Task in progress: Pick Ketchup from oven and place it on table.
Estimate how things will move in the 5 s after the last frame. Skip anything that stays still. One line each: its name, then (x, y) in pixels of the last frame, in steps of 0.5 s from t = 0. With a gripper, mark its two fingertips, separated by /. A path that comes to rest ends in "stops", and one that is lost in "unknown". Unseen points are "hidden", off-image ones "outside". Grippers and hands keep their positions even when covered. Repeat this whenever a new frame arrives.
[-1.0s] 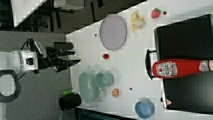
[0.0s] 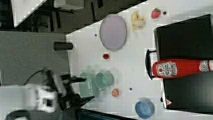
red ketchup bottle: (183, 68) (183, 68) (183, 68) (183, 68) (183, 70) (156, 65) (106, 53) (116, 65) (128, 68) (137, 66) (139, 65)
black robot gripper: (87, 79)/(95, 97) (112, 72)/(119, 92) (138, 64)/(144, 87) (161, 58)/(166, 82) (164, 62)/(166, 80) (141, 61)/(143, 74) (92, 53)/(97, 65) (105, 63)/(108, 73) (118, 66)/(120, 75) (127, 63)/(129, 73) (115, 61)/(116, 74)

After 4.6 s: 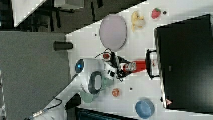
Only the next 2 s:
black robot gripper: (130, 63)/(131, 73) (108, 61)/(111, 74) (87, 59)/(90, 75) (77, 58)/(80, 75) (74, 57)/(78, 75)

